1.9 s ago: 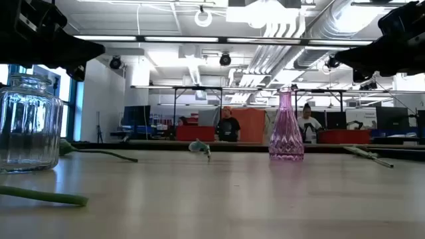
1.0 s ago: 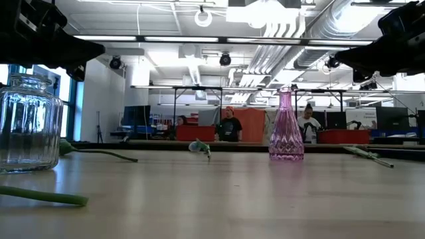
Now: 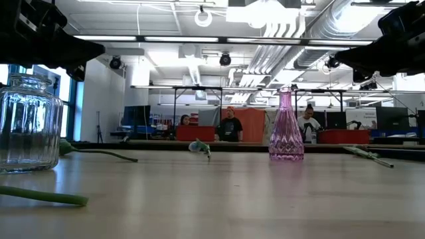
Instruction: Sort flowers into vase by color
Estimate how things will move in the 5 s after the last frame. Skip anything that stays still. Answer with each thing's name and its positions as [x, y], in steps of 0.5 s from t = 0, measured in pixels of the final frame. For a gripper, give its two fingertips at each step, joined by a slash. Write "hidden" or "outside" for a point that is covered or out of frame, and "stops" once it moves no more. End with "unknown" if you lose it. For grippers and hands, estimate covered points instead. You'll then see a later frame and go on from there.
robot's left gripper: [104, 51]/[104, 51] [105, 29]/[105, 29] [144, 10]/[144, 10] [207, 89]/[208, 87] [206, 131]/[214, 125] [200, 131]/[209, 127] [217, 111]/[227, 107] [216, 111]/[225, 106] [192, 136]/[203, 134] [201, 146]/[211, 143] [201, 152]/[211, 150]

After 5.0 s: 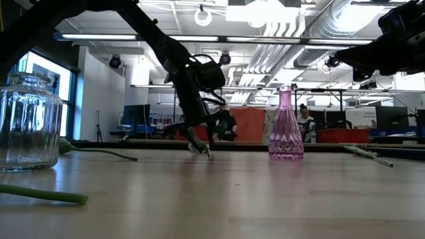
pale blue flower with green stem: [202, 147] [205, 88] [176, 45] [131, 15] [24, 8] [50, 16] [49, 17] [47, 19] [48, 28] [38, 41] [31, 51]
robot's left gripper: [201, 152]/[211, 150] [209, 111]/[209, 111] [187, 42]/[187, 42] outside outside outside outside outside outside outside outside

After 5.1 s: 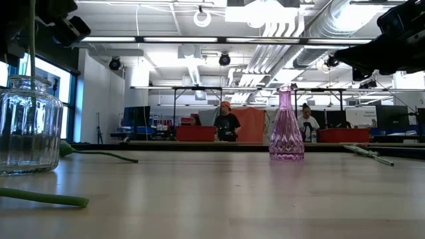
pale blue flower with green stem: [32, 53] [31, 60] [31, 61] [25, 68] [35, 70] [31, 71] stops
robot's left gripper: outside outside outside outside outside [171, 54]/[175, 19] [183, 80]/[197, 49] [204, 43]/[208, 9] [187, 22]/outside [184, 14]/outside [185, 14]/outside
robot's right gripper: [333, 58]/[333, 58] [333, 58]/[333, 58] [333, 58]/[333, 58] [333, 58]/[333, 58] [333, 58]/[333, 58] [333, 58]/[333, 58] [331, 58]/[331, 58] [345, 0]/[345, 0] outside [292, 3]/[292, 3] [344, 45]/[344, 46]

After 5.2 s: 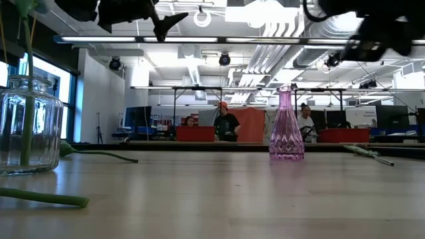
cream flower with leafy dark stem: hidden hidden hidden hidden hidden hidden [319, 54] [233, 16] hidden hidden hidden
robot's left gripper: [189, 13]/outside [198, 5]/outside [199, 4]/outside [199, 5]/outside [199, 7]/outside outside outside outside outside outside outside
robot's right gripper: [409, 48]/[397, 61] outside outside outside outside outside [287, 51]/[287, 51] outside outside outside outside

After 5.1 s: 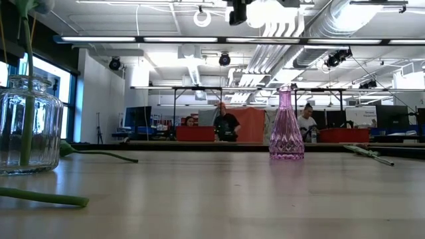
cream flower with leafy dark stem: hidden hidden hidden [175, 6] hidden hidden hidden hidden [24, 11] [33, 15] [46, 17]
robot's right gripper: outside outside outside outside outside outside outside outside outside outside/[222, 3] outside/[223, 3]

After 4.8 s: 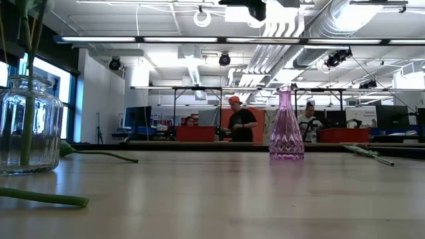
cream flower with leafy dark stem: [42, 15] [51, 20] [52, 29] [53, 39] [53, 45] stops
robot's left gripper: outside outside outside outside outside outside [142, 47]/[152, 35] [117, 96]/[122, 94] [86, 115]/[79, 111] [81, 137]/[66, 139] [84, 149]/[66, 150]
robot's right gripper: outside/[223, 3] outside/[223, 3] outside/[223, 4] outside/[223, 4] outside/[223, 4] outside/[223, 5] outside/[232, 18] [231, 9]/[238, 29] [230, 15]/[240, 32] [233, 18]/[241, 33] [235, 20]/[243, 35]

